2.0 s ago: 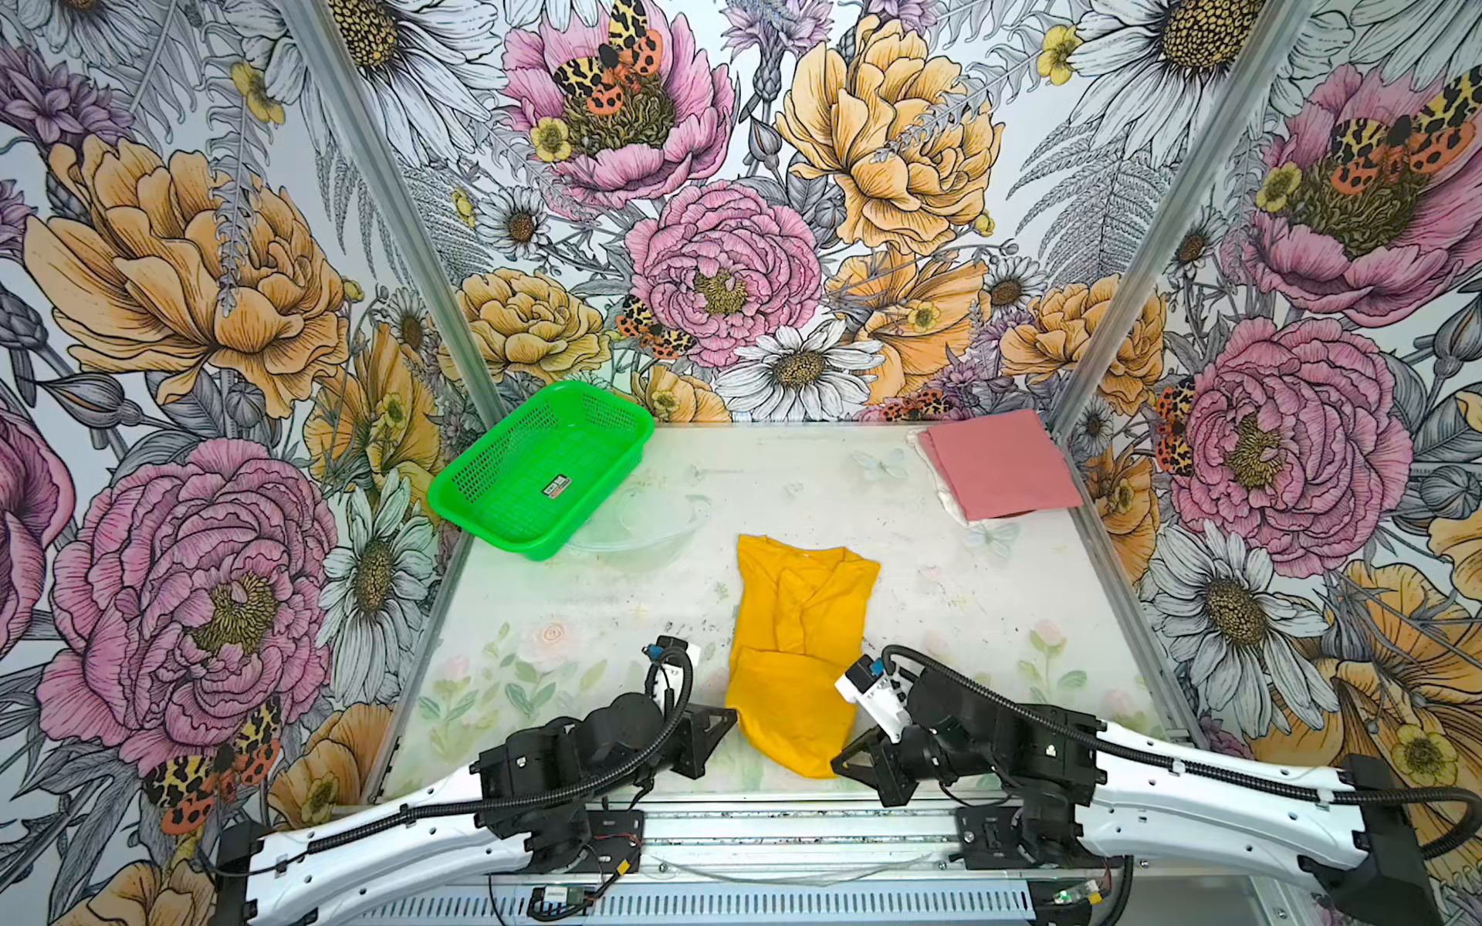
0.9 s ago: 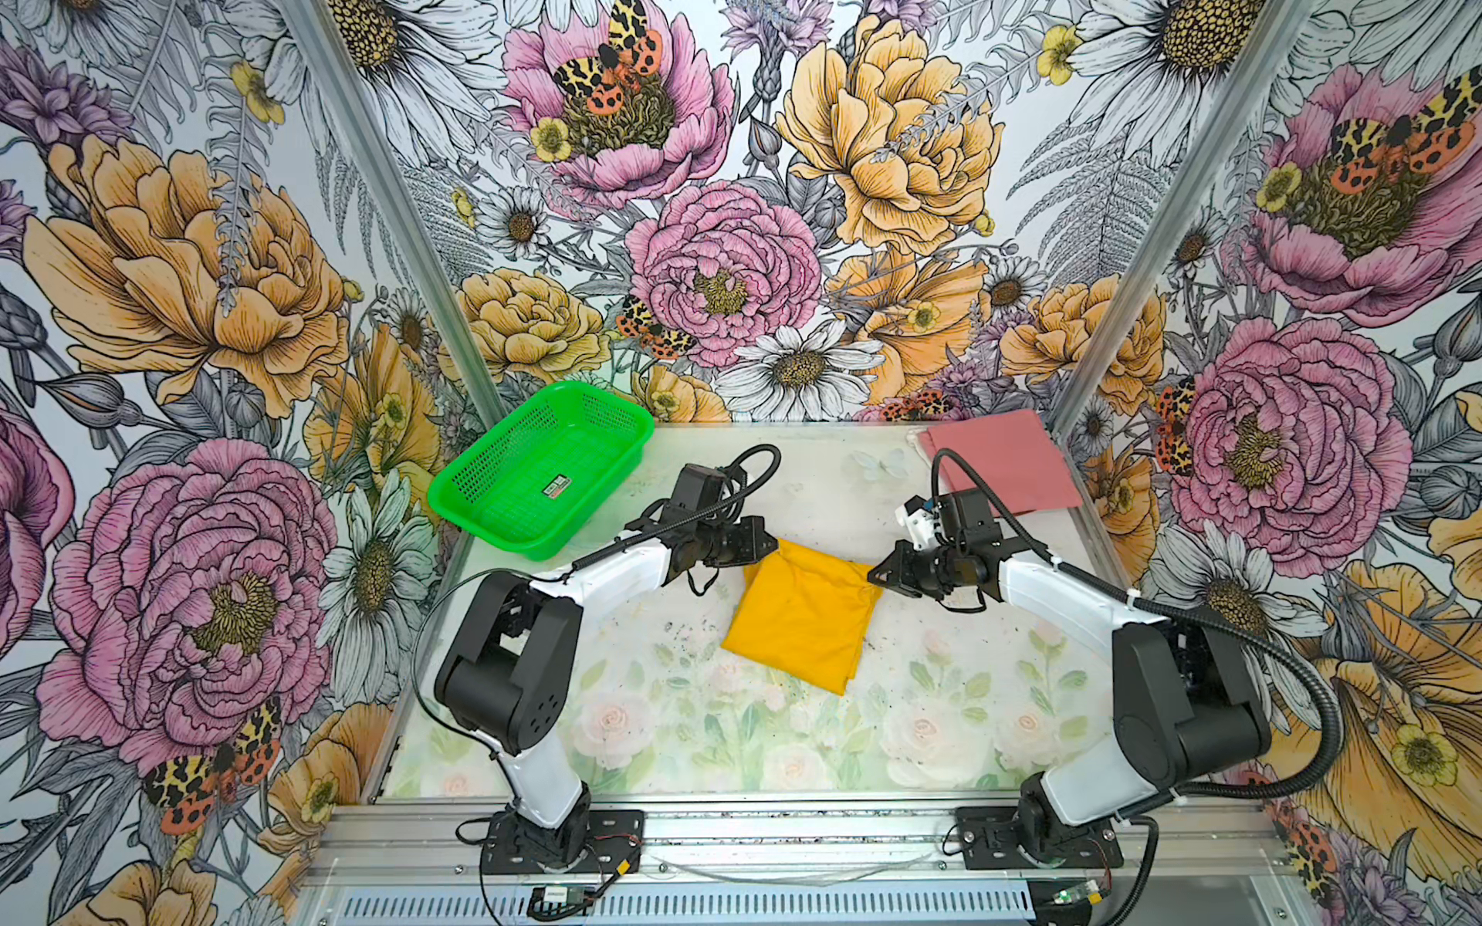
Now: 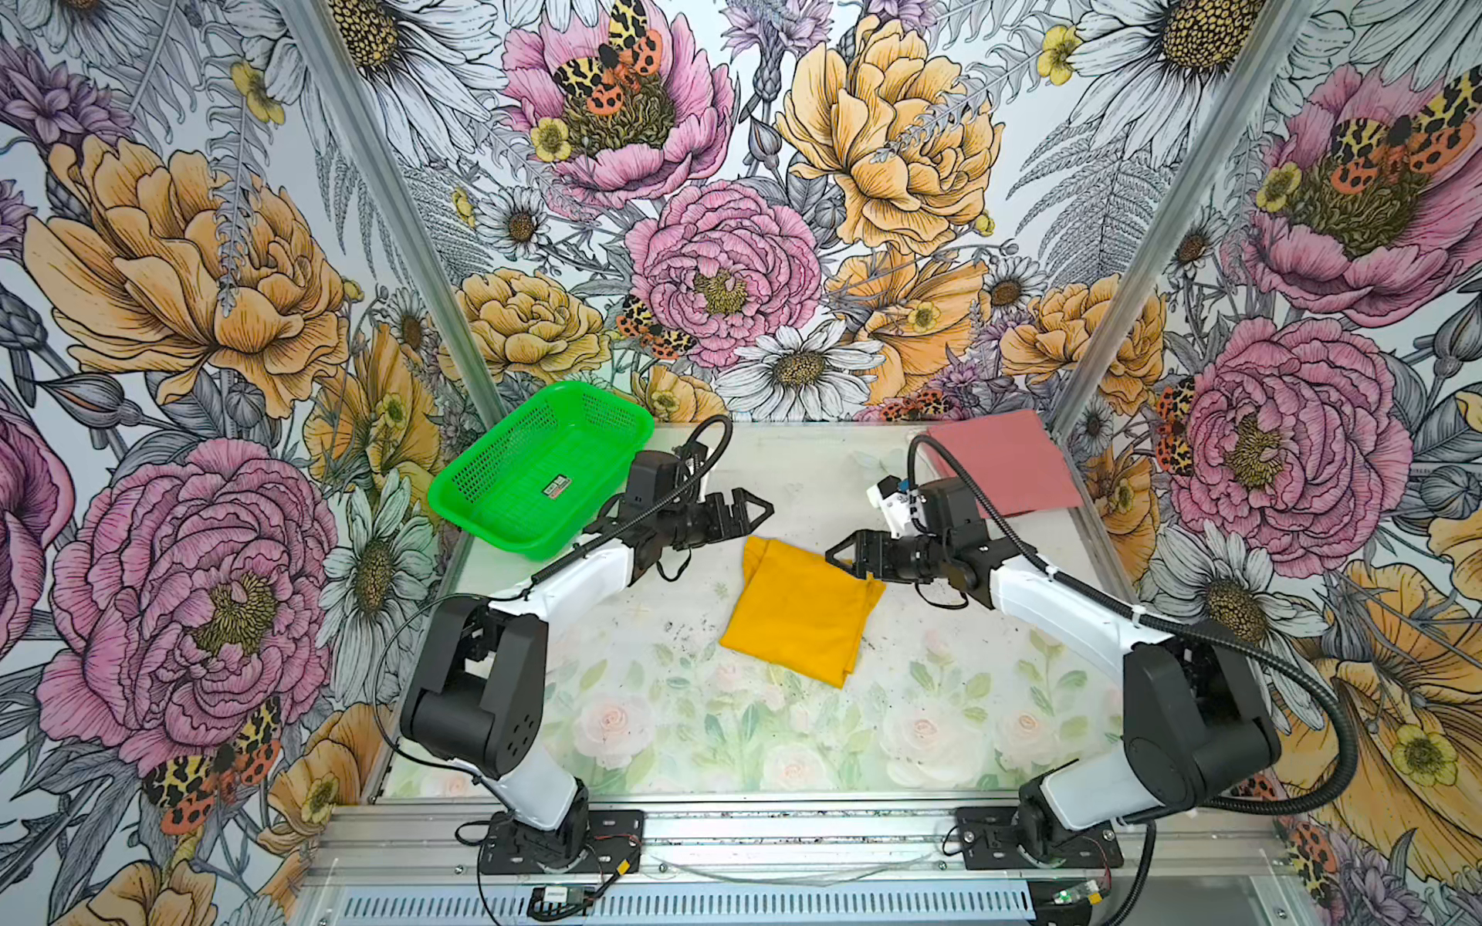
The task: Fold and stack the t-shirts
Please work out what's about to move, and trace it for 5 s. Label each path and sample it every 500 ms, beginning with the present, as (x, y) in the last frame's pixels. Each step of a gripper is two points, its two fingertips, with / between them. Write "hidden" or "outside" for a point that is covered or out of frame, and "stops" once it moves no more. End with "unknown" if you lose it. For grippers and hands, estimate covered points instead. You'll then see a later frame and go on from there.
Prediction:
robot's left gripper: (735, 521)/(772, 510) (736, 579)/(775, 567) (762, 554)/(787, 548) (776, 551)/(778, 550) (762, 545)/(763, 545) (723, 543)/(766, 531) (720, 566)/(762, 554) (727, 587)/(773, 578) (751, 596)/(800, 595) (760, 606)/(811, 609) (751, 615)/(801, 616)
robot's right gripper: (829, 555)/(859, 559) (816, 564)/(848, 576) (871, 533)/(907, 545) (895, 553)/(933, 566) (884, 564)/(921, 575) (840, 570)/(877, 577) (815, 559)/(847, 569) (845, 564)/(881, 572) (868, 593)/(910, 601) (866, 629)/(915, 627) (850, 625)/(900, 622)

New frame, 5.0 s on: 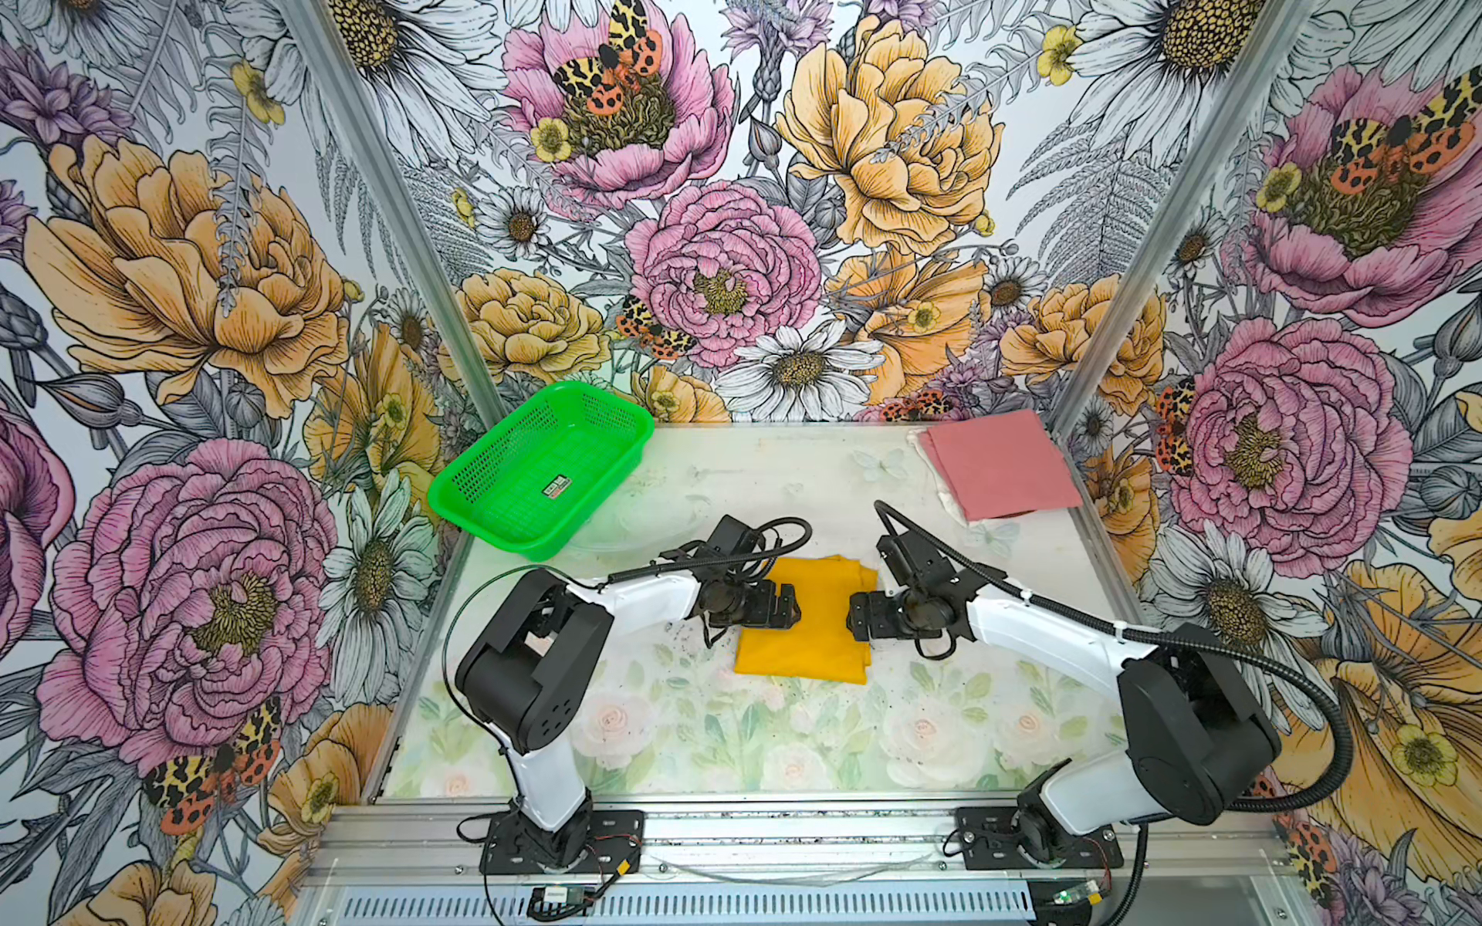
yellow t-shirt: (806, 618) (806, 618) (805, 617) (799, 613) (791, 613) (788, 613) (848, 563) (919, 479) (991, 433) (1007, 456) (1007, 456)
robot's left gripper: (748, 616)/(798, 616) (733, 623)/(750, 621) (750, 632)/(751, 632) (757, 630)/(759, 630) (765, 628)/(767, 628) (750, 630)/(752, 629) (706, 631)/(709, 631) (696, 633)/(699, 632) stops
robot's right gripper: (850, 623)/(899, 621) (826, 614)/(869, 621) (817, 606)/(854, 618) (779, 599)/(813, 606) (769, 607)/(785, 610) (780, 609)/(790, 610) (853, 558)/(865, 556) (923, 471)/(935, 468) (1001, 421)/(1013, 419) (1007, 442)/(1059, 438) (1035, 413)/(1091, 419)

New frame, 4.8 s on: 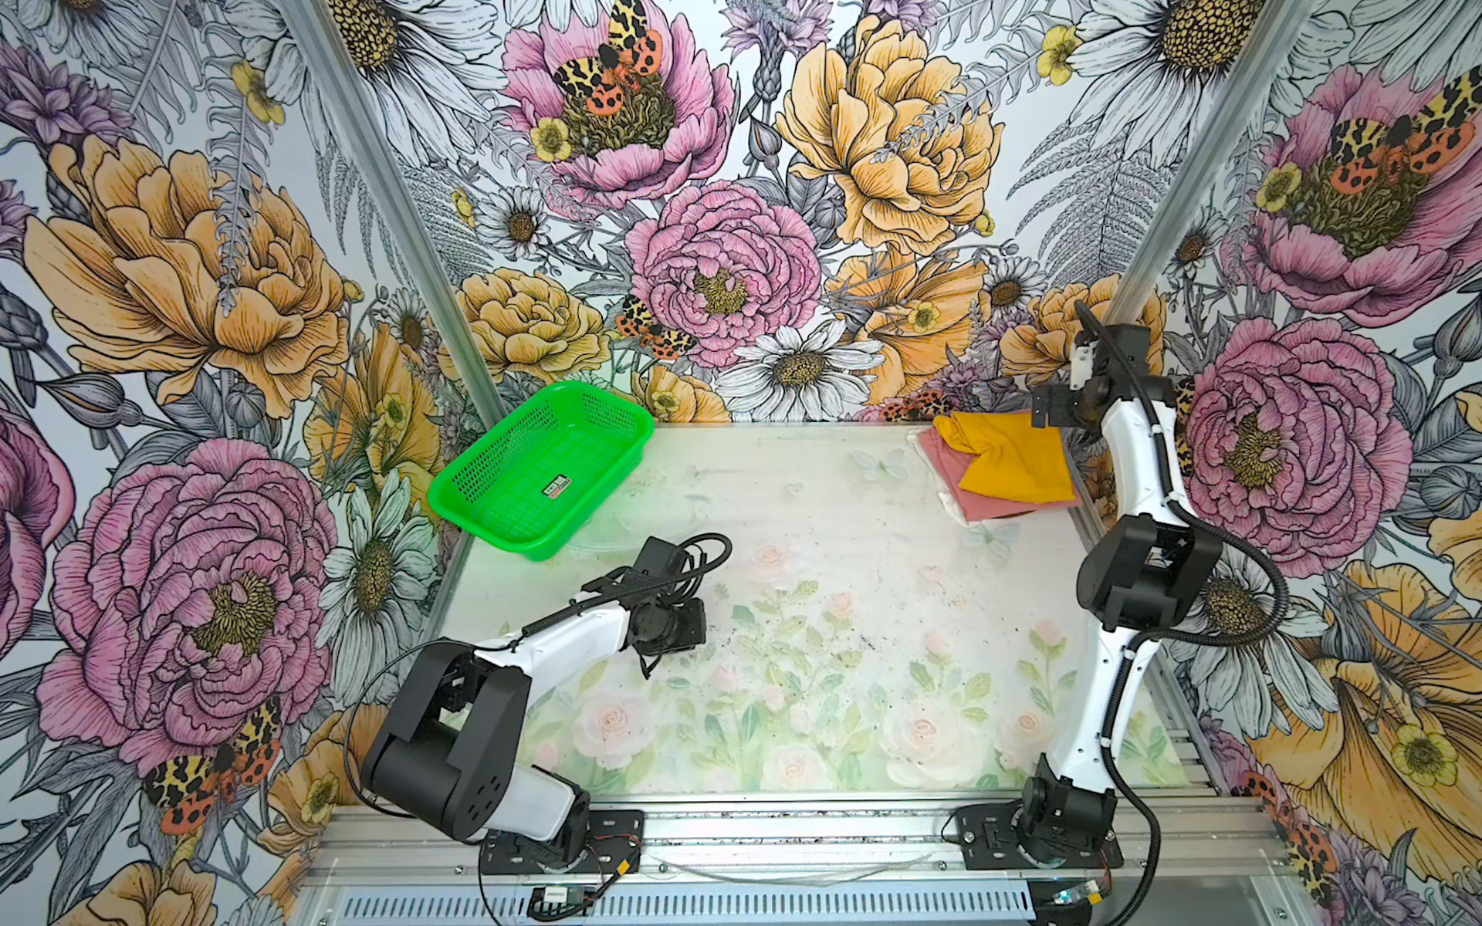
robot's left gripper: (695, 637)/(699, 636) (700, 632)/(705, 631) (693, 632)/(698, 631) (694, 627)/(699, 626) (694, 625)/(699, 623) (694, 625)/(699, 623) (692, 624)/(698, 623) (683, 626)/(709, 619) (682, 558)/(739, 560) (574, 550)/(642, 554) (532, 549)/(599, 540)
robot's right gripper: (1038, 410)/(1097, 411) (975, 451)/(1014, 458) (969, 469)/(988, 475) (976, 472)/(978, 472) (966, 472)/(983, 476) (969, 479)/(971, 480) (982, 484)/(985, 484) (970, 464)/(1029, 469) (916, 514)/(973, 502) (914, 554)/(970, 541) (919, 560)/(977, 550)

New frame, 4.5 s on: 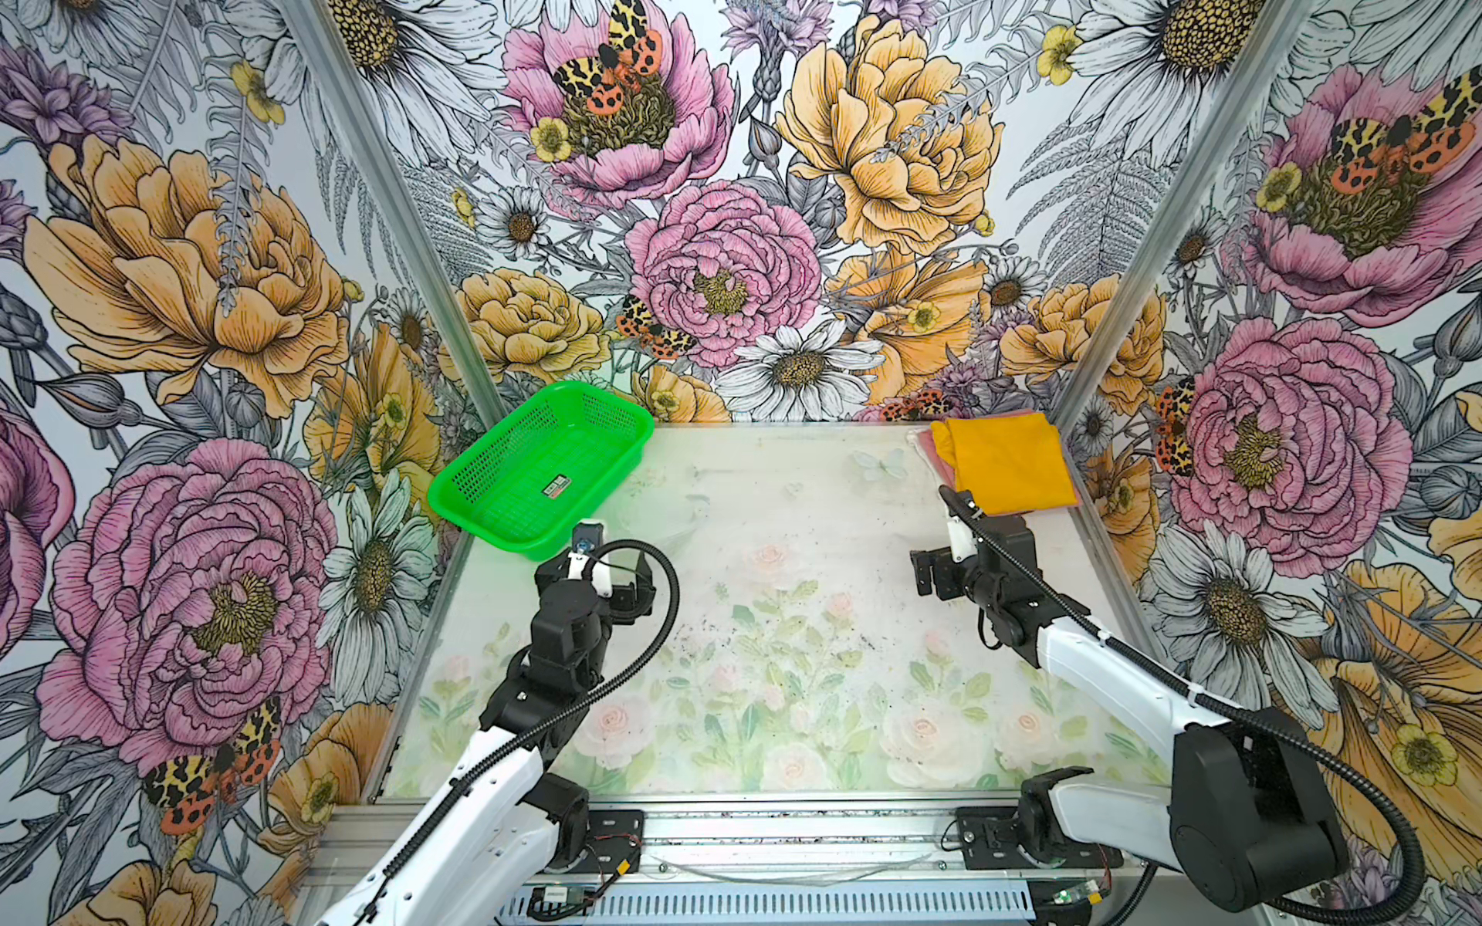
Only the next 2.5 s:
robot's left gripper: (574, 550)/(642, 554) (532, 549)/(599, 540) (521, 557)/(584, 542) (507, 556)/(569, 536) (525, 560)/(584, 542) (542, 542)/(601, 530)
robot's right gripper: (914, 554)/(970, 541) (919, 560)/(977, 550) (948, 542)/(1009, 539) stops

